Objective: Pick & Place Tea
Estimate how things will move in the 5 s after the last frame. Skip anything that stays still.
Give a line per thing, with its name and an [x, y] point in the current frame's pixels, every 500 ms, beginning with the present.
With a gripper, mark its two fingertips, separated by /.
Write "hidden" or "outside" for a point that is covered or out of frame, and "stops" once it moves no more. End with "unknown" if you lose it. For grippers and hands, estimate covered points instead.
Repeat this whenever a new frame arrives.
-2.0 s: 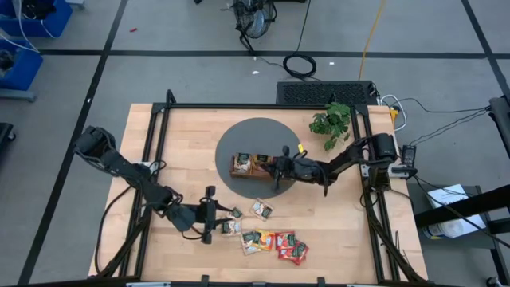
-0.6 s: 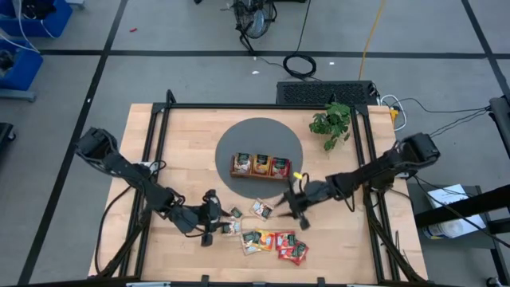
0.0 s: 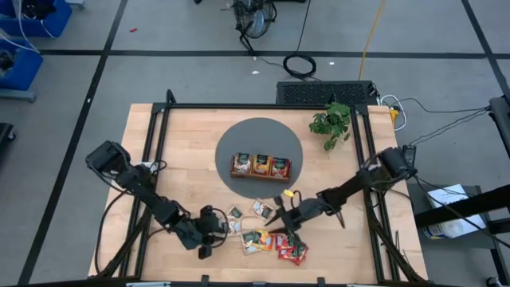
white tea packet: [231, 227] [233, 227] [239, 226] [239, 226] [238, 225] [237, 225] [236, 225] [235, 224] [237, 218] [240, 217] [248, 213]
robot's left gripper: [225, 233]/[225, 240] [222, 219]/[224, 225] [232, 209]/[233, 215] [232, 215]/[233, 221] [231, 214]/[233, 219] [231, 217]/[232, 222] [234, 216]/[235, 222] [235, 219]/[235, 220] [237, 220]/[237, 220] [242, 219]/[242, 219] [248, 218]/[248, 218]
robot's right gripper: [266, 233]/[264, 227] [247, 224]/[246, 222] [251, 226]/[250, 225] [249, 224]/[248, 223] [244, 228]/[244, 228] [245, 224]/[245, 224] [245, 223]/[245, 223] [244, 223]/[244, 223] [247, 228]/[247, 228] [251, 224]/[250, 217] [248, 219]/[247, 210]

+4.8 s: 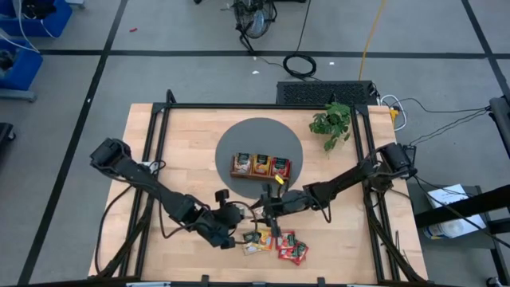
white tea packet: [244, 214] [254, 212] [253, 211] [255, 210] [258, 214] [258, 214] [257, 214] [255, 212] [256, 212] [253, 214] [249, 189]
robot's left gripper: [245, 217]/[245, 217] [249, 216]/[249, 216] [245, 213]/[246, 221] [244, 210]/[246, 227] [252, 208]/[253, 223] [254, 214]/[254, 215] [252, 213]/[252, 214] [251, 212]/[251, 212] [251, 210]/[251, 210] [249, 213]/[249, 215] [226, 221]/[226, 231]
robot's right gripper: [248, 219]/[247, 208] [248, 215]/[248, 212] [249, 211]/[249, 211] [260, 208]/[260, 208] [260, 213]/[260, 213] [259, 214]/[259, 214] [259, 215]/[259, 213] [261, 216]/[259, 205] [252, 215]/[251, 210] [251, 212]/[251, 212] [247, 190]/[247, 190]

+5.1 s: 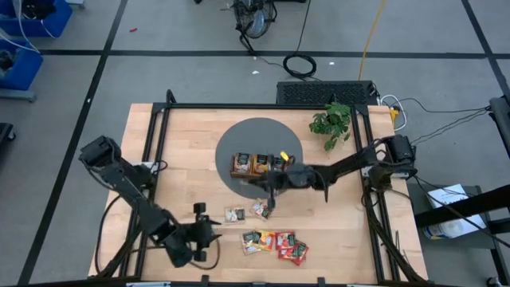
white tea packet: [248, 183] [246, 176] [244, 170] [241, 163] stops
white tea packet: [250, 242] [250, 242] [250, 242] [250, 242] [250, 242] [250, 242] hidden hidden hidden hidden [247, 224]
orange tea packet: [264, 239] [264, 239] [264, 239] [264, 239] [264, 239] [264, 239] hidden hidden hidden hidden [259, 220]
robot's left gripper: [223, 224]/[223, 234] [221, 226]/[221, 234] [221, 226]/[221, 234] [222, 227]/[222, 235] [222, 227]/[222, 235] [224, 225]/[224, 232] [246, 234]/[245, 241] [253, 228]/[253, 235] [250, 228]/[251, 235] [250, 224]/[251, 230] [248, 214]/[250, 220]
robot's right gripper: [246, 180]/[246, 180] [239, 162]/[239, 162] [240, 160]/[240, 160] [238, 163]/[239, 162] [238, 160]/[240, 154] [255, 203]/[254, 198] [277, 241]/[277, 241] [259, 249]/[259, 249] [251, 232]/[251, 232] [252, 237]/[252, 237] [255, 231]/[255, 231]

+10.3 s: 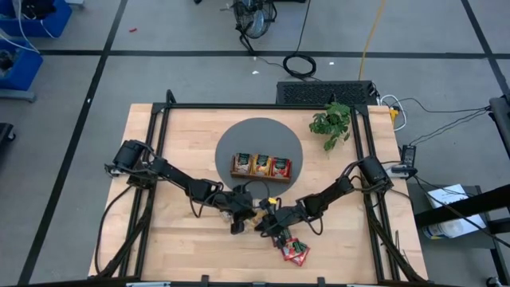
robot's left gripper: [254, 215]/[254, 216] [255, 216]/[255, 217] [259, 222]/[259, 222] [256, 217]/[256, 217] [261, 217]/[261, 217] [252, 229]/[252, 229] [251, 216]/[251, 216] [251, 209]/[251, 219] [276, 231]/[273, 241] [277, 238]/[276, 239] [276, 238]/[276, 238]
robot's right gripper: [258, 224]/[258, 224] [259, 234]/[258, 234] [263, 232]/[262, 222] [273, 223]/[272, 212] [271, 218]/[270, 207] [273, 225]/[271, 214] [281, 236]/[278, 226] [285, 235]/[282, 225] [309, 255]/[306, 245] [314, 261]/[310, 255] [310, 255]/[307, 249]

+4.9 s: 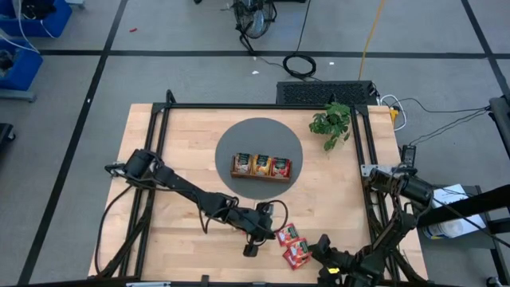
robot's left gripper: [276, 237]/[276, 239] [276, 237]/[276, 239] [276, 237]/[275, 239] [278, 249]/[277, 252] [286, 229]/[281, 242] [284, 230]/[278, 244] [285, 219]/[281, 232] [283, 216]/[280, 229] [283, 221]/[279, 234] [281, 227]/[276, 240] [285, 229]/[282, 235]
robot's right gripper: [310, 254]/[307, 248] [305, 253]/[303, 249] [301, 246]/[301, 246] [300, 248]/[300, 248] [303, 250]/[303, 250] [294, 238]/[294, 238] [297, 242]/[297, 242] [292, 234]/[292, 234] stops

